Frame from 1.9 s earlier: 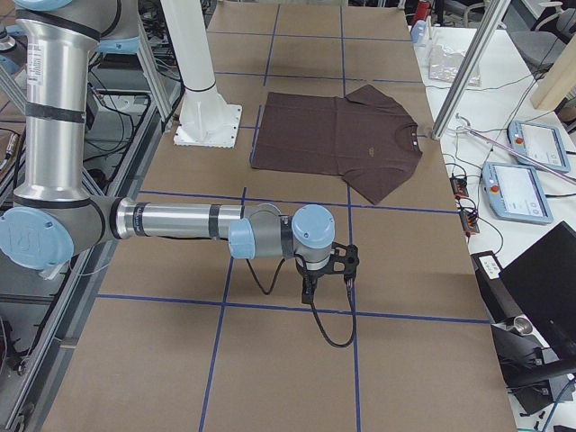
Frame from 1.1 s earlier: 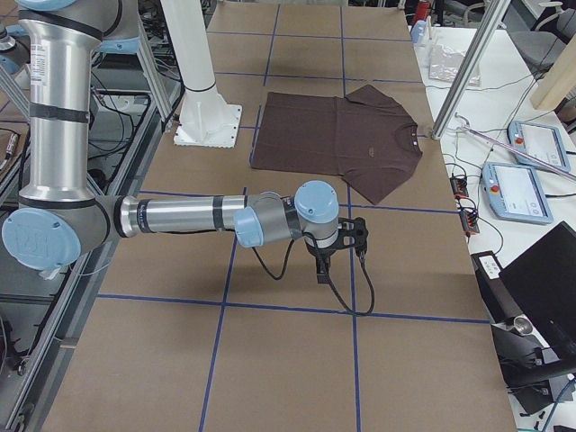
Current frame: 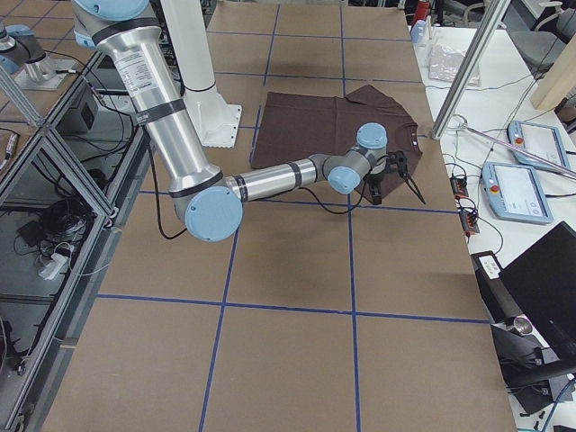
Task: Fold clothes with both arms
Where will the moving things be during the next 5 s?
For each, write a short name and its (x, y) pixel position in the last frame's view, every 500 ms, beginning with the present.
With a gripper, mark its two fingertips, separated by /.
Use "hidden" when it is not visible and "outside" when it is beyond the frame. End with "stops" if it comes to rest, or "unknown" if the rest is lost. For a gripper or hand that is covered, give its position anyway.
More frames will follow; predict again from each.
robot's right gripper: (372, 182)/(376, 203) (374, 184)/(375, 204) (379, 191)/(380, 210) (378, 195)/(380, 206) (377, 194)/(379, 207) (375, 189)/(378, 207) (373, 190)/(375, 207) (373, 195)/(374, 203) (375, 194)/(375, 194) (377, 183)/(377, 183) (380, 151)/(380, 152)

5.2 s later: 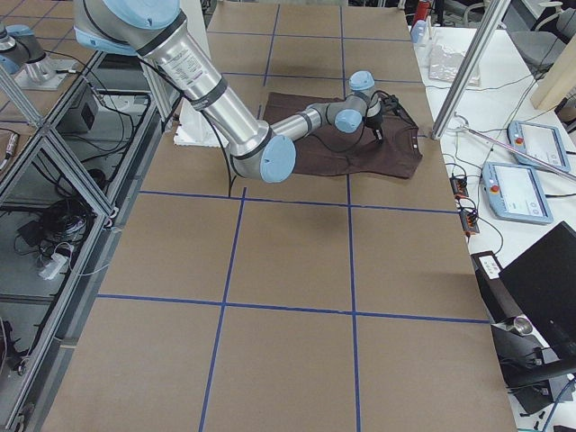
robot's left gripper: outside outside (364, 9)/(360, 15) (365, 43)/(363, 50) (367, 69)/(367, 77) (369, 76)/(370, 85) (367, 81)/(369, 90) (367, 83)/(369, 91) (368, 85)/(369, 91) (369, 88)/(369, 88) (377, 87)/(377, 88)
robot's right gripper: (380, 142)/(380, 143) (378, 134)/(381, 143) (369, 132)/(373, 149) (370, 131)/(373, 150) (367, 142)/(371, 160) (369, 143)/(374, 161) (371, 140)/(375, 160) (371, 140)/(376, 160) (372, 141)/(377, 160) (374, 141)/(378, 161) (373, 146)/(377, 165)

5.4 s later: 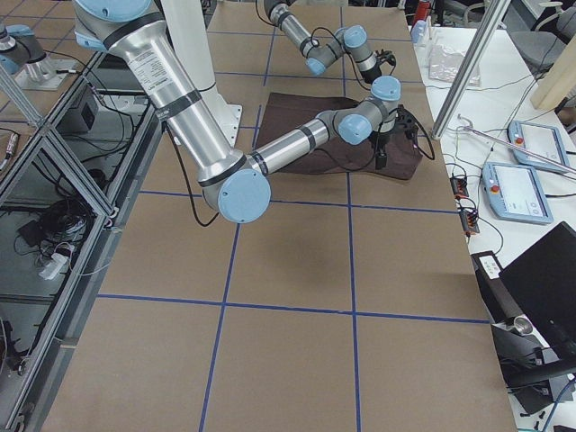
robot's left gripper: (383, 103)/(383, 103) (373, 112)/(377, 118) (364, 101)/(367, 109) (349, 73)/(349, 81) (342, 62)/(340, 70) (341, 61)/(339, 68) (341, 61)/(339, 68) (341, 61)/(339, 67) (341, 60)/(339, 67) (335, 63)/(336, 69) (296, 80)/(301, 86)
robot's right gripper: (374, 149)/(378, 168) (373, 152)/(377, 171) (354, 154)/(356, 174) (304, 152)/(301, 170) (266, 148)/(264, 164) (259, 153)/(257, 169) (257, 158)/(254, 173) (254, 162)/(252, 173) (253, 164)/(253, 165) (253, 156)/(253, 157) (258, 150)/(258, 151)

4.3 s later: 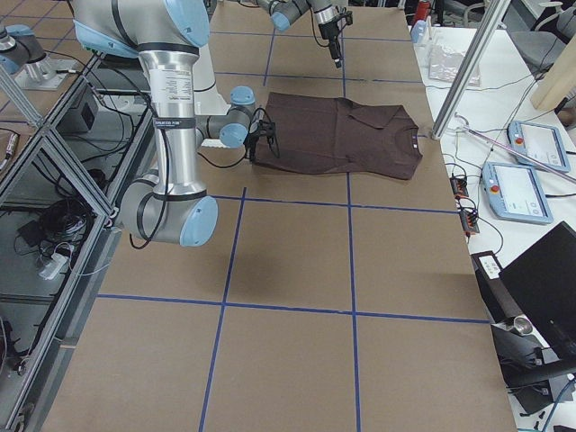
dark brown t-shirt: (336, 138) (337, 137) (339, 137) (339, 137) (339, 137) (339, 136) (339, 136) (338, 135) (336, 134) (334, 133) (313, 126)
robot's left gripper: (340, 61)/(338, 68) (318, 71)/(322, 76) (282, 84)/(287, 92) (268, 88)/(274, 97) (267, 89)/(272, 98) (267, 90)/(273, 98) (269, 93)/(272, 98) (270, 95)/(270, 96) (269, 94)/(269, 95) (260, 87)/(260, 87) (237, 73)/(237, 73)
robot's right gripper: (253, 160)/(253, 161) (254, 153)/(254, 153) (262, 147)/(262, 147) (264, 141)/(264, 141) (265, 140)/(264, 141) (265, 140)/(265, 141) (265, 141)/(265, 141) (265, 141)/(265, 142) (266, 141)/(266, 141) (260, 136)/(260, 136) (237, 135)/(237, 135)

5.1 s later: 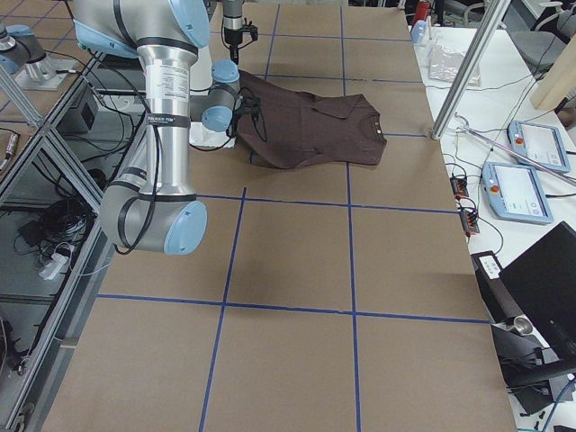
dark brown t-shirt: (309, 125) (314, 126) (321, 127) (332, 127) (337, 126) (339, 126) (342, 127) stops
robot's left gripper: (235, 73)/(235, 73) (245, 69)/(245, 69) (279, 63)/(279, 63) (314, 60)/(314, 60) (329, 67)/(329, 67) (344, 76)/(344, 76) (361, 81)/(361, 82) (365, 81)/(365, 82) (365, 81)/(365, 82) (366, 80)/(366, 83) (363, 75)/(364, 84)
robot's right gripper: (235, 135)/(235, 135) (243, 133)/(243, 134) (279, 135)/(279, 135) (320, 139)/(320, 139) (350, 143)/(350, 144) (369, 148)/(369, 148) (375, 148)/(375, 148) (380, 148)/(381, 148) (381, 147)/(381, 148) (379, 148)/(379, 152) (354, 140)/(355, 157)

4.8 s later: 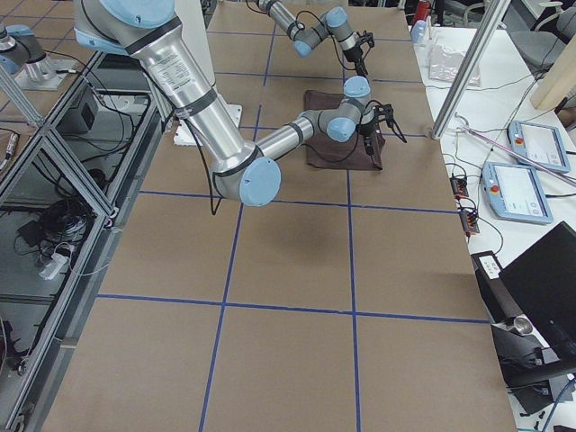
dark brown t-shirt: (344, 131) (344, 131) (344, 131) (344, 131) (344, 131) (331, 136) (309, 144) (289, 151) (281, 153) (275, 155) (275, 155)
robot's left gripper: (365, 76)/(366, 84) (361, 76)/(361, 84) (360, 76)/(360, 83) (359, 75)/(360, 83) (359, 75)/(359, 83) (359, 76)/(359, 83) (359, 76)/(359, 83) (359, 76)/(359, 84) (355, 79)/(356, 85) (334, 87)/(340, 91) (303, 100)/(312, 105)
robot's right gripper: (368, 141)/(370, 154) (326, 146)/(325, 164) (314, 152)/(312, 169) (320, 154)/(318, 169) (319, 158)/(318, 163) (316, 158)/(316, 158) (279, 161)/(279, 162) (227, 159)/(227, 159) (233, 143)/(231, 154) (280, 120)/(276, 142) (300, 119)/(296, 141)

